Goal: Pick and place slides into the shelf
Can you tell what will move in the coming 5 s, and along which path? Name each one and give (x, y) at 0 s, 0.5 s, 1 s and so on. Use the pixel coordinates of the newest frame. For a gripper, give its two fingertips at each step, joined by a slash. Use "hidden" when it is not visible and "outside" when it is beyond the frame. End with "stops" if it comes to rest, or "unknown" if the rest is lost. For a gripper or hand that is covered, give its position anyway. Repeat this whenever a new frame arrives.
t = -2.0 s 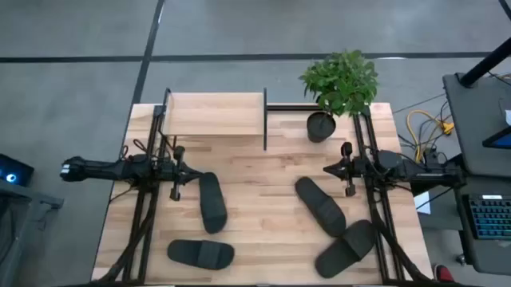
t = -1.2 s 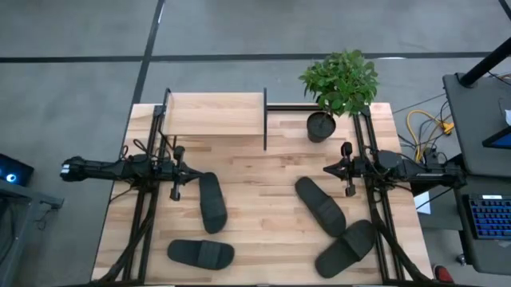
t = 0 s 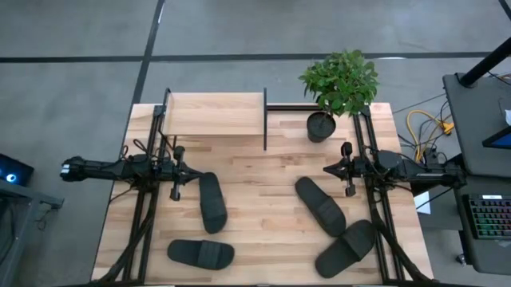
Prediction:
robot's left gripper: (203, 175)/(203, 175) (203, 175)/(203, 175) (203, 175)/(203, 175) (203, 175)/(203, 175) (201, 171)/(201, 171) (200, 155)/(201, 162) (204, 151)/(205, 161) (212, 154)/(213, 163) (216, 155)/(217, 164) stops
robot's right gripper: (323, 169)/(323, 169) (323, 169)/(323, 169) (323, 169)/(323, 169) (323, 168)/(323, 168) (327, 162)/(327, 162) (322, 160)/(323, 150) (313, 176)/(311, 166) (332, 197)/(328, 187) (332, 212)/(328, 203) (334, 223)/(332, 216) (333, 228)/(331, 222)

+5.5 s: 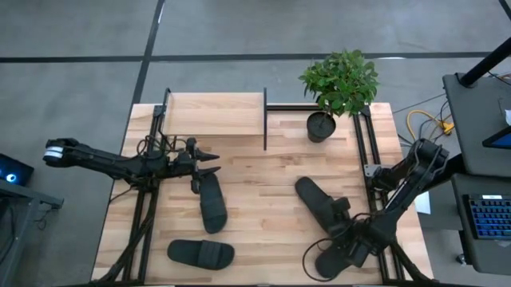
black slide sandal: (320, 206) (320, 205) (319, 204) (318, 203) (316, 204) (313, 205) (308, 206) (300, 201) (283, 174) (265, 142) (248, 115)
robot's left gripper: (220, 157)/(221, 166) (221, 157)/(222, 167) (221, 158)/(223, 167) (221, 157)/(222, 166) (221, 157)/(223, 167) (221, 157)/(223, 167) (221, 157)/(223, 167) (221, 157)/(222, 166) (210, 154)/(211, 162) (200, 151)/(200, 160) (197, 156)/(197, 164)
robot's right gripper: (335, 227)/(332, 217) (332, 220)/(329, 210) (330, 216)/(328, 208) (328, 212)/(327, 208) (326, 209)/(326, 209) (320, 208)/(320, 208) (317, 206)/(317, 206) (312, 203)/(312, 203) (298, 183)/(298, 183) (276, 143)/(276, 143) (261, 120)/(261, 120)

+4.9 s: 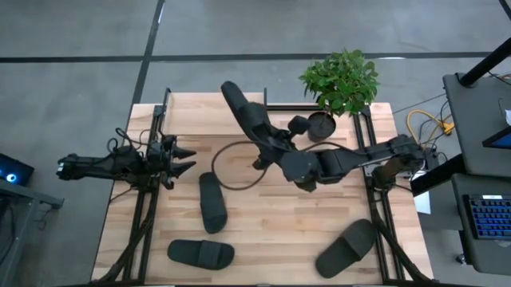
black slide sandal: (250, 116) (241, 108) (238, 102) (245, 101) (249, 106) (250, 109) stops
robot's right gripper: (263, 122)/(263, 122) (247, 114)/(247, 114) (241, 106)/(241, 106) (248, 103)/(248, 103) (250, 108)/(250, 108) (251, 112)/(251, 112) (247, 117)/(248, 115) (244, 124)/(246, 118) (233, 138)/(233, 131) (245, 128)/(244, 122) (251, 123)/(250, 116)

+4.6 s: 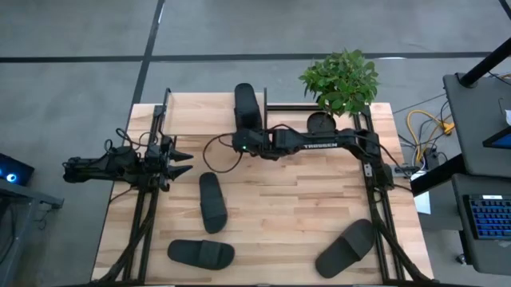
robot's right gripper: (247, 126)/(246, 119) (251, 122)/(250, 117) (254, 115)/(254, 115) (255, 114)/(255, 114) (253, 111)/(253, 111) (252, 115)/(252, 115) (253, 118)/(253, 118) (250, 124)/(251, 121) (252, 125)/(252, 119) (252, 127)/(253, 120) (251, 130)/(252, 121)

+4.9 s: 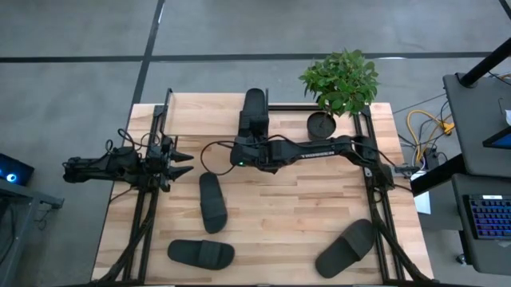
robot's right gripper: (252, 128)/(253, 119) (248, 134)/(251, 125) (270, 167)/(275, 155) (301, 224)/(307, 212) (327, 259)/(335, 249) (338, 267)/(346, 259) (342, 267)/(348, 260) (341, 241)/(345, 235) (347, 247)/(357, 238) (345, 246)/(355, 236) (348, 244)/(357, 235)

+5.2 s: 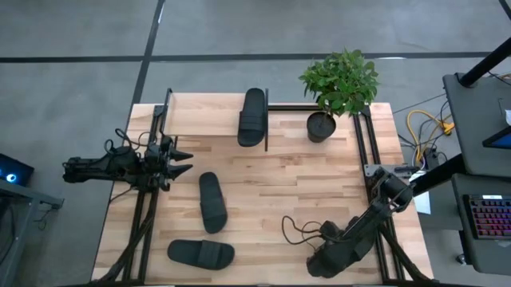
black slide sandal: (346, 249) (346, 248) (328, 238) (304, 223) (285, 234) (271, 252) (263, 248) (260, 246) (259, 244) (259, 242) (260, 235)
robot's left gripper: (194, 157)/(193, 166) (194, 157)/(193, 166) (194, 157)/(193, 166) (194, 159)/(193, 168) (196, 178)/(193, 189) (209, 192)/(203, 202) (230, 195)/(219, 211) (241, 207)/(227, 221) (242, 216)/(233, 223) (236, 219)/(235, 220) (233, 204)/(232, 205)
robot's right gripper: (349, 243)/(357, 234) (354, 240)/(357, 237) (333, 222)/(333, 222) (307, 204)/(307, 204) (294, 210)/(294, 210) (271, 235)/(271, 235) (260, 229)/(260, 229) (257, 225)/(257, 225) (257, 223)/(257, 223) (257, 222)/(257, 220) (273, 214)/(276, 203)

